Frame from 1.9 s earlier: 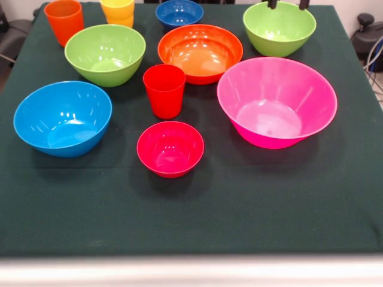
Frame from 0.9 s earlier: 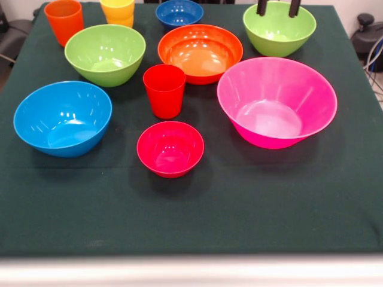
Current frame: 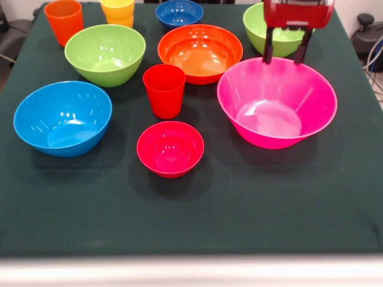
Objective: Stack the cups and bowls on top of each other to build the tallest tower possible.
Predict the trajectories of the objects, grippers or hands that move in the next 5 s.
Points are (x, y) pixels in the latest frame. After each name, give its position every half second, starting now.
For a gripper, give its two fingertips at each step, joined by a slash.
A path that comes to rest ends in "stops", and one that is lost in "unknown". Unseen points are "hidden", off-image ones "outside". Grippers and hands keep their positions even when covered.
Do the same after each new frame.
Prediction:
gripper: (298, 61)/(275, 60) (280, 86)/(256, 84) (243, 97)/(218, 95) (231, 103)/(206, 101) (224, 106)/(199, 103) (213, 105)/(188, 103) (211, 96)/(187, 93) (208, 85)/(184, 82) (196, 83)/(173, 80) (187, 84)/(165, 80) (182, 84)/(161, 81)

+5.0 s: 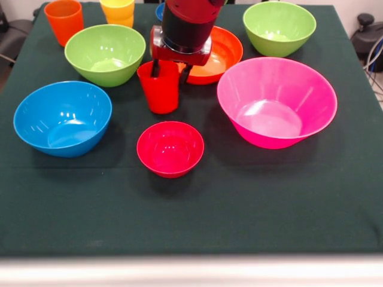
red cup: (160, 86) (157, 83) (158, 84) (170, 87) (186, 77) (205, 66) (227, 60) (243, 57) (250, 64) (255, 78) (269, 83)
gripper: (182, 84)/(161, 82) (183, 86)/(163, 83) (178, 86)/(178, 86) (192, 88)/(192, 88) (206, 77)/(206, 77) (225, 67)/(225, 67) (242, 58)/(242, 58) (267, 56)/(267, 56) (272, 61)/(272, 61) (272, 78)/(272, 78) (288, 81)/(288, 81)

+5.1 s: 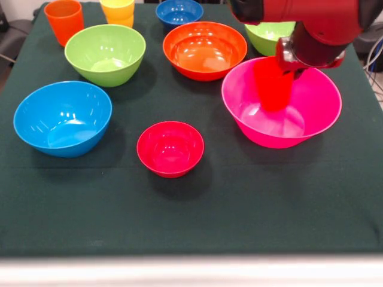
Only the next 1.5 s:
red cup: (274, 83) (285, 85) (277, 86) (267, 90)
gripper: (290, 81)/(290, 81) (304, 84)/(304, 84) (297, 84)/(297, 84) (286, 92)/(286, 92)

